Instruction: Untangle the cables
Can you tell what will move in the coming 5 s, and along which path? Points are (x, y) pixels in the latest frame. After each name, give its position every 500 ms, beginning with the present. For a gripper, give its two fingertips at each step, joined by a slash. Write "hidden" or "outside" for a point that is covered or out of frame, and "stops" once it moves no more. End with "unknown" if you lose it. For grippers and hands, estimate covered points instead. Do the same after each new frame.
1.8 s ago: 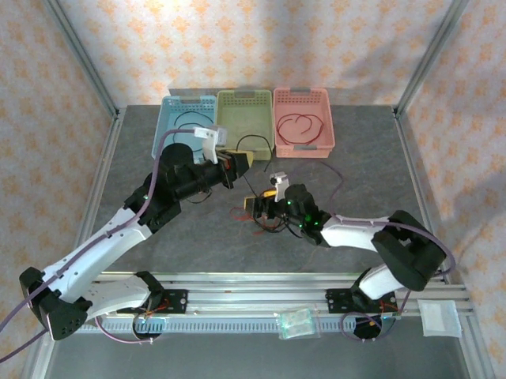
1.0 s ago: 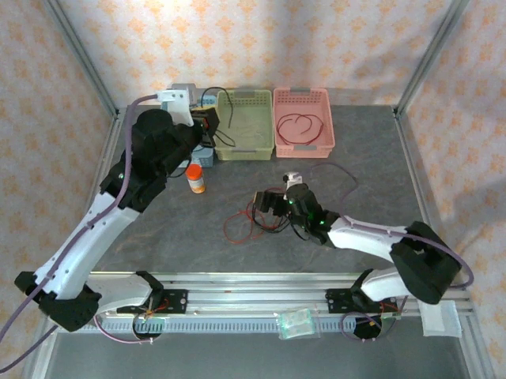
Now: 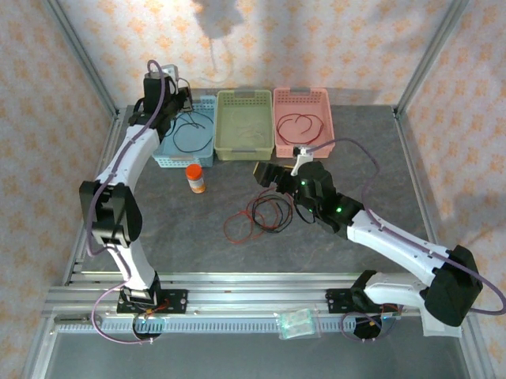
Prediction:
black cable: (184, 113) (183, 123) (183, 133) (187, 137) stops
robot's left gripper: (184, 93)/(184, 93) (191, 103)/(191, 103) (167, 122)/(187, 115) (171, 129)/(199, 122) (210, 170)/(238, 172) (219, 208)/(245, 210) (190, 206)/(212, 198) (173, 209)/(186, 195) (174, 208)/(187, 195) (173, 211)/(187, 198) (171, 212)/(185, 197)
robot's right gripper: (259, 165)/(283, 168) (262, 172)/(286, 175) (272, 177)/(298, 182) (292, 182)/(316, 188) (288, 192)/(303, 194) (267, 205)/(275, 205) (241, 212)/(248, 212) (217, 219)/(233, 219) (216, 220)/(230, 220) (219, 219)/(228, 219) (227, 219)/(228, 219)

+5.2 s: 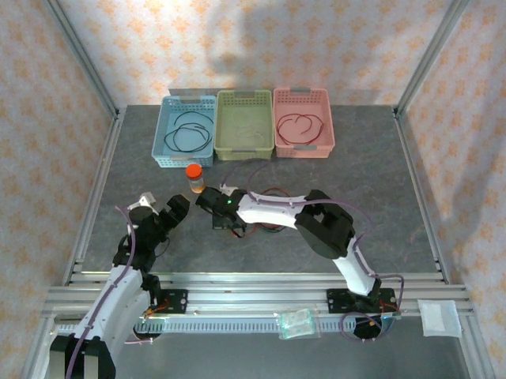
black cable: (270, 214) (266, 213) (262, 212) (259, 212) (258, 212) (260, 214) stops
black cable: (272, 215) (267, 215) (262, 215) (259, 214) (258, 213) (260, 215) stops
red cable: (247, 220) (250, 204) (253, 188) (256, 181) (259, 180) (287, 163) (307, 145) (307, 133) (302, 122) (298, 123) (297, 127)
red cable: (270, 208) (264, 205) (258, 202) (255, 201) (253, 199) (248, 197) (245, 195) stops
robot's left gripper: (171, 213)/(185, 198) (181, 210)/(196, 197) (214, 205)/(230, 199) (243, 198)/(259, 199) (257, 196)/(268, 196) (260, 192)/(266, 191) (238, 196)/(260, 192) (219, 199)/(245, 196) (225, 178)/(250, 177) (234, 157)/(259, 154) (240, 156)/(264, 154)
robot's right gripper: (228, 220)/(228, 220) (227, 185)/(227, 185) (241, 167)/(241, 167) (246, 164)/(246, 164) (249, 163)/(249, 163) (276, 152)/(276, 152) (306, 139)/(306, 139) (312, 129)/(312, 129) (301, 101)/(301, 101) (296, 103)/(296, 103) (294, 112)/(296, 113)

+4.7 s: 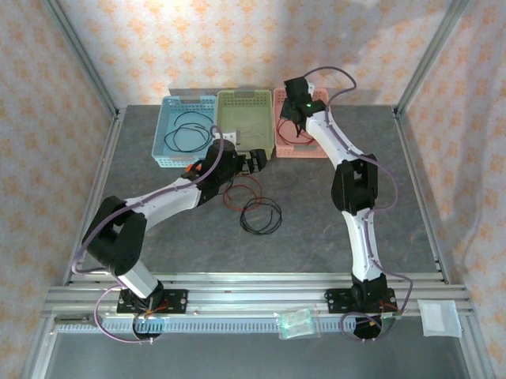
black cable: (261, 216) (261, 216) (261, 216) (261, 216) (261, 216) (261, 215) (261, 215) (261, 214) (262, 210) (266, 202) (268, 192)
black cable: (262, 216) (262, 216) (262, 216) (262, 216) (262, 216) (262, 216) (262, 216) (262, 216) (263, 218) (268, 220) (274, 221)
robot's left gripper: (238, 156)/(262, 153) (246, 162)/(271, 161) (235, 189)/(260, 190) (228, 219)/(249, 217) (228, 214)/(247, 209) (225, 210)/(244, 204) (224, 212)/(244, 207) (226, 213)/(247, 208) (233, 207)/(257, 204) (235, 209)/(260, 207) (234, 211)/(258, 209)
robot's right gripper: (295, 111)/(295, 111) (293, 111)/(298, 113) (298, 134)/(301, 135) (270, 193)/(275, 192) (267, 200)/(276, 197) (264, 199)/(274, 195) (266, 200)/(270, 199) (268, 199)/(268, 199) (277, 201)/(277, 201) (281, 196)/(281, 196) (282, 170)/(282, 170)

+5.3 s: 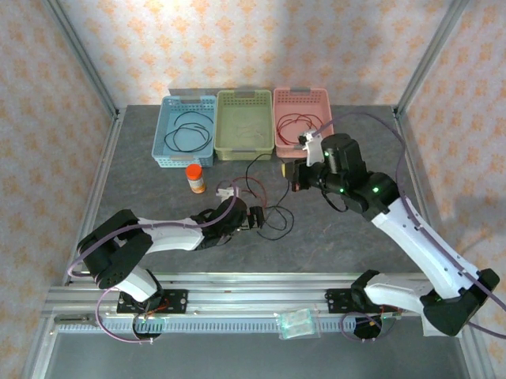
black cable: (267, 186) (275, 156) (292, 153) (281, 171) (274, 182) (267, 194) (265, 196) (256, 178) (233, 153) (206, 128) (183, 110)
robot's left gripper: (233, 214)/(258, 212) (231, 215)/(256, 213) (214, 193)/(240, 192) (217, 157)/(244, 165) (231, 167)/(251, 184) (242, 175)/(251, 185) (247, 180)/(247, 180) (239, 171)/(239, 171) (214, 136)/(214, 136) (185, 107)/(185, 107) (174, 103)/(174, 103)
robot's right gripper: (285, 167)/(285, 167) (300, 142)/(300, 142) (312, 142)/(312, 142) (299, 157)/(299, 157) (280, 171)/(280, 171) (276, 180)/(276, 180) (276, 180)/(276, 180) (278, 178)/(293, 169) (282, 177)/(299, 171) (269, 191)/(285, 186) (252, 194)/(268, 187)

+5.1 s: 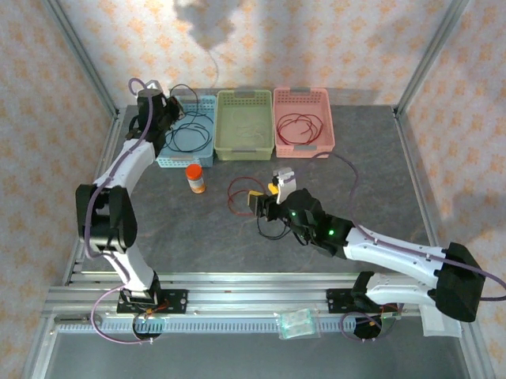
black cable: (183, 111) (189, 125) (188, 133) stops
black cable: (276, 222) (276, 222) (276, 222) (276, 222) (276, 222) (276, 222) (276, 221) (277, 213) (283, 193) (281, 199) (280, 203)
robot's left gripper: (176, 104)/(176, 104) (173, 127)/(184, 119) (170, 123)/(190, 112) (201, 156)/(224, 152) (238, 205)/(259, 206) (252, 215)/(271, 215) (252, 215)/(271, 215) (241, 201)/(260, 200) (243, 192)/(265, 196) (251, 189)/(270, 198) (259, 194)/(264, 197)
robot's right gripper: (252, 192)/(269, 186) (261, 186)/(280, 182) (262, 190)/(291, 187) (278, 196)/(293, 196) (292, 208)/(303, 209) (289, 213)/(298, 213) (289, 216)/(296, 216) (297, 204)/(297, 204) (305, 185)/(305, 185) (299, 189)/(299, 189) (296, 191)/(296, 191)

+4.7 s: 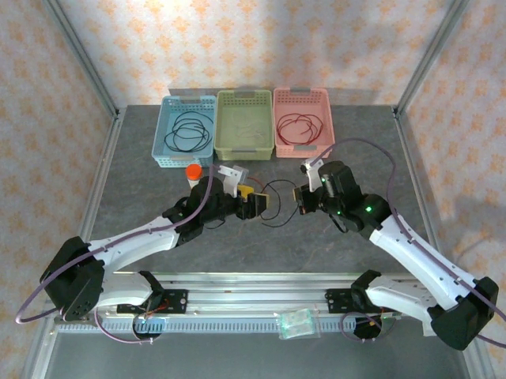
black cable: (280, 202) (280, 203) (278, 200) (240, 162) (203, 128) (186, 119) (188, 122) (187, 131) stops
robot's left gripper: (254, 191)/(268, 197) (260, 195)/(264, 197) (260, 189)/(260, 189) (237, 156)/(237, 156) (197, 126)/(197, 126) (179, 112)/(179, 112) (187, 116)/(190, 115) (172, 130)/(193, 118) (180, 146)/(204, 137) (175, 191)/(198, 182) (180, 215)/(196, 204)
robot's right gripper: (297, 190)/(297, 190) (296, 191)/(296, 191) (295, 188)/(296, 188) (279, 168)/(297, 162) (262, 160)/(282, 158) (227, 168)/(252, 163) (221, 156)/(248, 151) (236, 167)/(263, 165) (249, 192)/(269, 190) (234, 192)/(248, 191) (225, 188)/(234, 186)

